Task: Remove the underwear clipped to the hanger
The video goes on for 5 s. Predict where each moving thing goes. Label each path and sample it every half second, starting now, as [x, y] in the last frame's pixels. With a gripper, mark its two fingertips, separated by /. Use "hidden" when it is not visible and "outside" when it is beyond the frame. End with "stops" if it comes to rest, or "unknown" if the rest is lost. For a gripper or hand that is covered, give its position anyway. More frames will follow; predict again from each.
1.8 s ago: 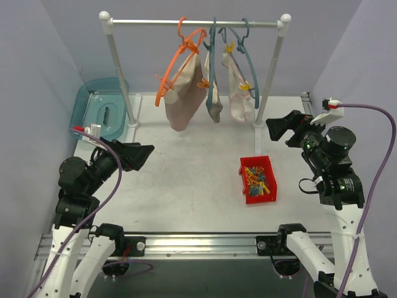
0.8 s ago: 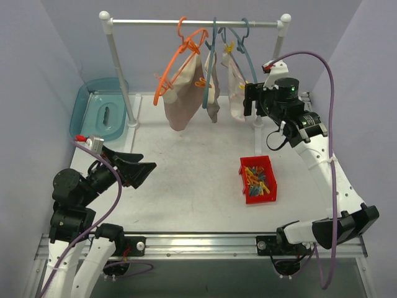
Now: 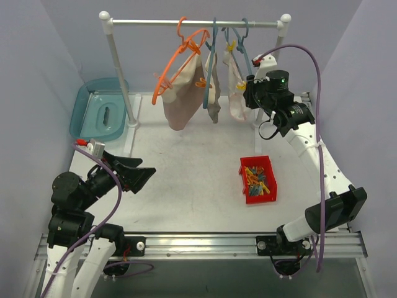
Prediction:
blue hanger: [240, 55] [240, 53] [240, 50] [249, 51] [257, 72] [266, 108] [272, 136] [258, 151] [242, 151] [238, 145] [220, 141]
white underwear with pink trim: [238, 90] [238, 89] [239, 93] [244, 95] [251, 115] [261, 150] [265, 174] [256, 192] [245, 194] [241, 186] [230, 178]
yellow clothespin: [231, 47] [229, 45] [228, 50] [235, 49] [242, 68] [248, 103] [252, 130] [237, 151] [221, 153] [216, 146] [199, 150]
yellow clothespin: [241, 86] [243, 83] [246, 79] [252, 84] [261, 108] [273, 148] [278, 176] [268, 189] [259, 186] [253, 177] [238, 169]
robot's left gripper: [142, 159]/[155, 168] [142, 160]/[155, 169] [143, 159]/[156, 166] [144, 156]/[157, 163] [148, 149]/[160, 155] [181, 150]/[191, 158] [213, 143]/[232, 151] [213, 139]/[236, 143] [181, 157]/[203, 157] [165, 164]/[187, 162] [169, 167]/[190, 166]
robot's right gripper: [245, 94]/[247, 94] [246, 90]/[248, 90] [250, 79]/[252, 79] [256, 75]/[259, 75] [265, 111]/[268, 111] [280, 148]/[282, 148] [285, 176]/[287, 176] [273, 191]/[275, 190] [262, 188]/[264, 187] [259, 177]/[260, 177] [247, 166]/[248, 166]

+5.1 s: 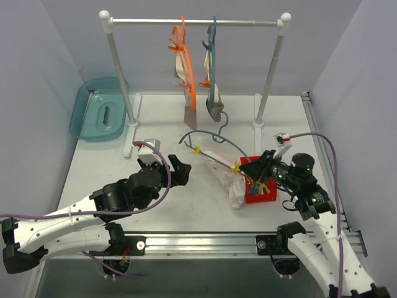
blue hanger: [218, 141] [209, 145] [197, 161] [197, 163] [196, 164] [195, 165] [195, 165] [197, 165] [203, 163] [207, 161] [200, 162]
white underwear with pink trim: [228, 177] [224, 182] [217, 183] [217, 184] [217, 185] [216, 187] [215, 188] [215, 188] [218, 187] stops
yellow clothespin: [197, 150] [194, 151] [185, 164] [187, 164] [185, 166] [184, 167] [185, 166] [182, 166] [176, 183] [175, 197] [176, 197]
yellow clothespin: [236, 168] [222, 172] [204, 190] [202, 193] [201, 194] [199, 196] [198, 196] [200, 197] [206, 194] [209, 191] [203, 192]
robot's left gripper: [169, 166]/[189, 166] [162, 165]/[183, 164] [157, 171]/[178, 167] [167, 171]/[183, 162] [176, 174]/[187, 160] [177, 172]/[183, 161] [181, 165]/[182, 164] [176, 162]/[177, 162] [171, 187]/[171, 187] [163, 195]/[176, 187] [180, 188]/[193, 178]
robot's right gripper: [239, 168]/[240, 168] [227, 171]/[229, 170] [208, 190]/[210, 189] [206, 193]/[208, 193] [204, 194]/[207, 194] [203, 197]/[205, 197] [203, 197]/[205, 197] [204, 197]/[206, 197] [212, 195]/[214, 194] [212, 193]/[215, 193] [205, 193]/[207, 193]

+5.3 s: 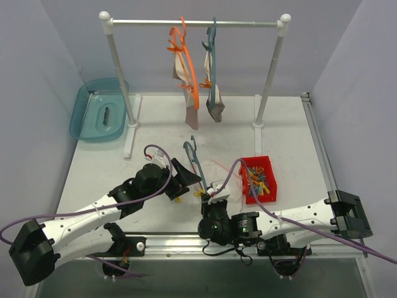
blue hanger: [195, 163] [194, 163] [192, 162] [191, 162] [194, 162] [197, 160] [198, 160] [202, 160] [208, 160] [227, 146] [248, 127]
white underwear with pink trim: [218, 186] [218, 186] [216, 188] [212, 191] [212, 191] [212, 192] [211, 192] [209, 195] [207, 199] stops
yellow clothespin: [198, 193] [197, 194] [195, 195] [193, 195] [196, 194] [197, 193] [198, 192] [192, 196] [175, 203] [167, 202] [166, 200]
robot's left gripper: [189, 188]/[200, 178] [199, 190]/[203, 187] [195, 187]/[195, 187] [187, 187]/[195, 179] [186, 193]/[196, 184] [191, 196]/[198, 187] [197, 191]/[200, 187] [191, 187]/[191, 186] [169, 204]/[172, 202] [155, 195]/[170, 186] [154, 194]/[170, 186]
robot's right gripper: [202, 194]/[205, 193] [201, 193]/[204, 193] [200, 193]/[202, 193] [201, 193]/[204, 193] [203, 192]/[205, 191] [204, 191]/[206, 191] [204, 191]/[206, 190] [205, 190]/[207, 190] [215, 190]/[217, 190] [234, 181]/[237, 181] [246, 163]/[249, 164]

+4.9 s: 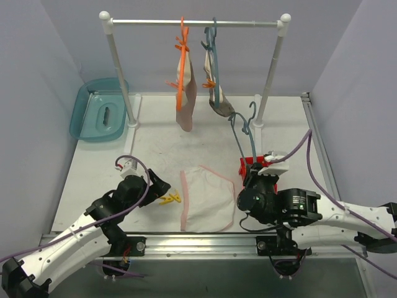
blue hanger: [246, 130] [257, 113] [252, 73] [261, 50] [253, 50] [258, 53] [261, 58] [263, 61] [258, 56] [262, 60] [260, 56]
orange clothespin: [208, 84] [217, 85] [221, 84] [222, 84] [224, 83] stops
teal clothespin: [205, 46] [198, 48] [197, 47] [195, 48] stops
robot's left gripper: [154, 194]/[169, 185] [156, 193]/[171, 185] [157, 188]/[173, 182] [156, 183]/[172, 179] [156, 182]/[171, 177] [156, 182]/[171, 178] [153, 181]/[169, 176] [138, 185]/[153, 176] [133, 188]/[148, 179] stops
robot's right gripper: [248, 166]/[250, 166] [260, 142]/[263, 142] [260, 102]/[263, 102] [271, 84]/[274, 84] [263, 79]/[266, 79] [263, 83]/[273, 83] [252, 131]/[274, 132] [184, 197]/[202, 186] [171, 202]/[183, 193] [170, 203]/[179, 196] [174, 199]/[176, 197]

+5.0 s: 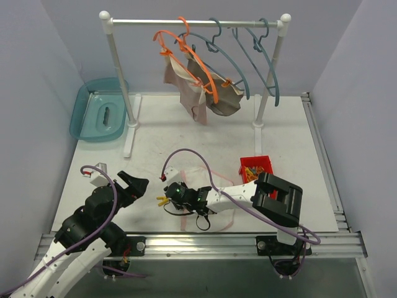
robot's left gripper: [132, 189]/[147, 180] [132, 190]/[147, 181] [138, 188]/[154, 179] [139, 187]/[155, 178] [130, 189]/[145, 179] [125, 193]/[138, 182] [123, 194]/[136, 183] [123, 195]/[136, 184] [132, 191]/[146, 181] [143, 188]/[157, 179] [183, 185]/[201, 188]
robot's right gripper: [174, 199]/[176, 197] [195, 175]/[198, 174] [254, 159]/[257, 160] [225, 162]/[241, 163] [174, 203]/[184, 188] [161, 207]/[168, 190] [162, 204]/[165, 195] [167, 196]/[168, 194] [227, 146]/[230, 146] [255, 153]/[272, 159] [252, 152]/[274, 160]

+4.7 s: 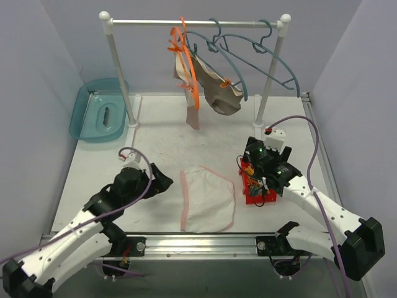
white underwear with pink trim: [207, 199] [207, 199] [207, 196] [172, 165] [120, 133] [104, 117] [106, 114] stops
robot's left gripper: [156, 187]/[172, 181] [201, 190]/[216, 201] [210, 201]/[212, 204] [176, 161]/[176, 161] [100, 131]/[100, 131] [78, 97]/[92, 86] [84, 95]/[98, 82] [112, 118]/[128, 109] [135, 149]/[150, 149] [138, 160]/[153, 161] [138, 161]/[153, 162]
robot's right gripper: [251, 153]/[274, 160] [253, 153]/[275, 160] [253, 157]/[276, 164] [250, 157]/[272, 164] [237, 161]/[257, 165] [229, 164]/[250, 167] [228, 164]/[249, 166] [234, 143]/[258, 141] [226, 102]/[250, 94] [224, 94]/[227, 93] [228, 86]/[230, 85]

